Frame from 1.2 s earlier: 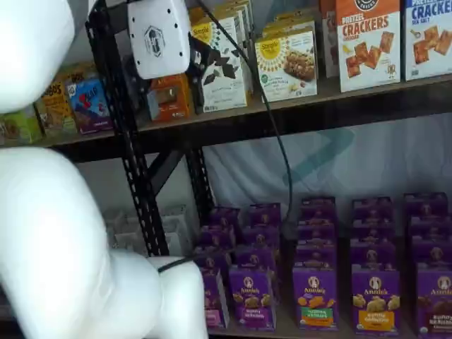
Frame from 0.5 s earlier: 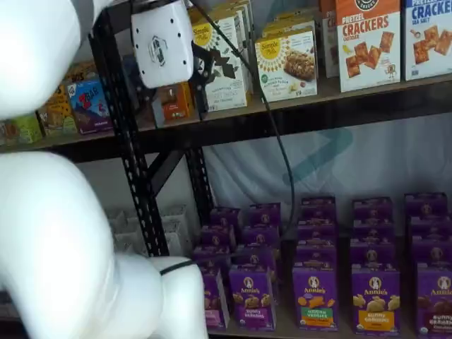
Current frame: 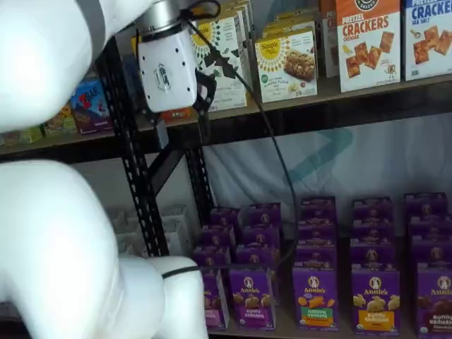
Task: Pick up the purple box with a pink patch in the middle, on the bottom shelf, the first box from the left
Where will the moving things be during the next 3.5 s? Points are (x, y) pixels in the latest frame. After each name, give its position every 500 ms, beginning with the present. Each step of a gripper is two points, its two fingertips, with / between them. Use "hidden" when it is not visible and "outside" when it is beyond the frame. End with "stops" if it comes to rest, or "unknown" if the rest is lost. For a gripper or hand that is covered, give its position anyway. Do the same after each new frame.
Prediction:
gripper: (165, 143)/(203, 138) (176, 176)/(213, 174) (184, 207)/(219, 207) (191, 231)/(224, 230) (194, 257)/(226, 257) (198, 279)/(228, 279) (203, 298)/(231, 297) (200, 300)/(228, 302)

